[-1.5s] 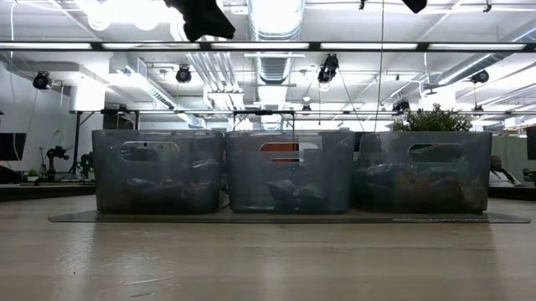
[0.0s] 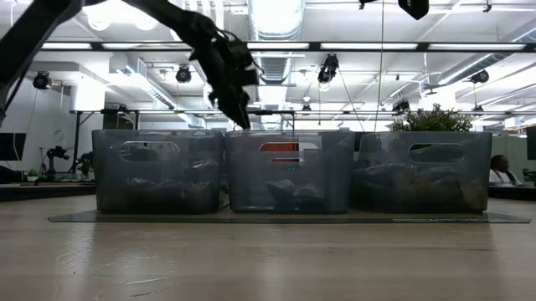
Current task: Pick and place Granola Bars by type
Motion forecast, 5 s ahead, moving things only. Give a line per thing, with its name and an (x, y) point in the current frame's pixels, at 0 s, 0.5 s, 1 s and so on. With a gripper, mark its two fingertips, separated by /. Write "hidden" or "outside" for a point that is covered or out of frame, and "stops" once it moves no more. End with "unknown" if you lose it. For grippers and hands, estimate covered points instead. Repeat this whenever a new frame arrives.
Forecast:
red-wrapped granola bar: hidden hidden hidden hidden hidden hidden hidden hidden hidden (253, 147) (248, 124)
robot's left gripper: (244, 123)/(241, 123) (242, 156)/(236, 157) (242, 170)/(235, 173) (245, 174)/(237, 177) (238, 187)/(231, 191) (238, 187)/(232, 190) (236, 188)/(233, 189) (237, 179)/(235, 180) (226, 164)/(224, 164) (225, 140)/(224, 139) (216, 125)/(215, 123)
robot's right gripper: (359, 1)/(359, 2) outside (363, 2)/(364, 3) (365, 4)/(365, 5) (365, 5)/(365, 5) (365, 5)/(365, 5) (366, 11)/(367, 11) stops

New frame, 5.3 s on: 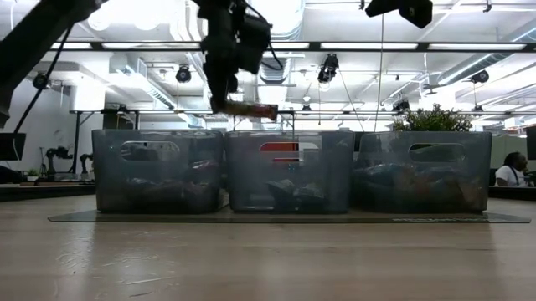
red-wrapped granola bar: (245, 110) (224, 80) (196, 83) (195, 84) (194, 77) (182, 91) (171, 121) (164, 144) (163, 156) (163, 169) (162, 171)
robot's left gripper: (214, 108)/(214, 105) (193, 81)/(190, 77) (153, 80)/(153, 75) (153, 74)/(158, 70) (165, 56)/(175, 52) (150, 87)/(161, 85) (148, 119)/(159, 117) (150, 126)/(165, 124) (156, 125)/(175, 122) (165, 123)/(165, 122) (185, 77)/(185, 77)
robot's right gripper: (367, 14)/(367, 15) (367, 19)/(367, 19) (367, 19)/(367, 19) (371, 26)/(371, 26) stops

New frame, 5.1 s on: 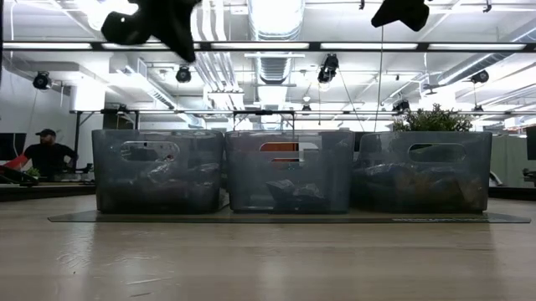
robot's left gripper: (188, 62)/(188, 62) outside outside outside outside outside stops
robot's right gripper: (373, 25)/(373, 25) (375, 19)/(375, 20) (357, 11)/(357, 12) (342, 10)/(342, 11) (337, 19)/(337, 19) (313, 26)/(313, 26) (297, 51)/(297, 51) (292, 76)/(292, 76) (294, 105)/(294, 105) (290, 118)/(290, 118) (287, 134)/(287, 134)

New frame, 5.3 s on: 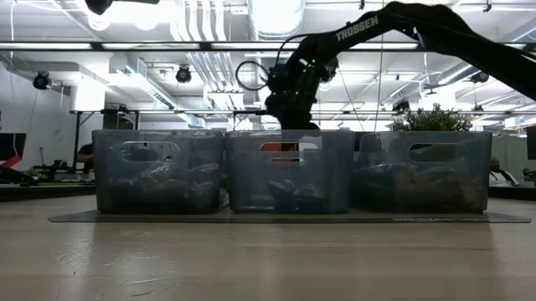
robot's left gripper: outside (156, 8)/(156, 8) stops
robot's right gripper: (283, 150)/(283, 150) (285, 157)/(285, 157) (284, 156)/(291, 159) (284, 163)/(297, 167) (285, 173)/(298, 176) (282, 176)/(294, 178) (287, 190)/(299, 191) (286, 191)/(297, 192) stops

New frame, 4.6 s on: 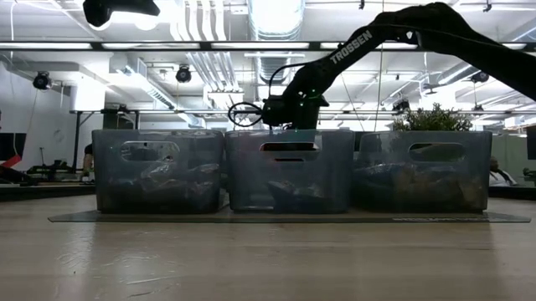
blue-wrapped granola bar: hidden hidden hidden hidden hidden (264, 153) (258, 140) (260, 120) (263, 105) (269, 97) (273, 87)
robot's right gripper: (287, 192)/(296, 193) (288, 192)/(294, 193) (289, 193)/(293, 193) (290, 192)/(294, 192) (282, 168)/(285, 169) (277, 144)/(280, 146) (273, 140)/(275, 142) (277, 125)/(279, 128) (284, 96)/(286, 100) (292, 88)/(293, 92) (300, 78)/(299, 83)

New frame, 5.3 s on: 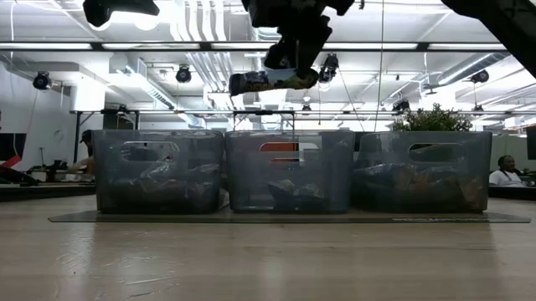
blue-wrapped granola bar: (273, 80) (281, 80) (282, 103) (283, 127) (283, 150) (277, 167) (271, 184) (268, 195) stops
robot's left gripper: (157, 9)/(157, 9) (157, 9)/(157, 9) (157, 9)/(157, 9) (157, 9)/(157, 9) (157, 9)/(157, 9) (157, 9)/(157, 9) (157, 9)/(157, 9) (157, 9)/(157, 9) (158, 12)/(158, 12) (157, 10)/(157, 10) outside
robot's right gripper: (301, 78)/(298, 82) (308, 82)/(302, 85) (313, 115)/(306, 117) (294, 119)/(287, 120) (300, 124)/(291, 125) (312, 132)/(296, 136) (304, 134)/(304, 134) (300, 129)/(300, 129) (280, 128)/(280, 128) (255, 71)/(255, 71) (238, 10)/(238, 10)

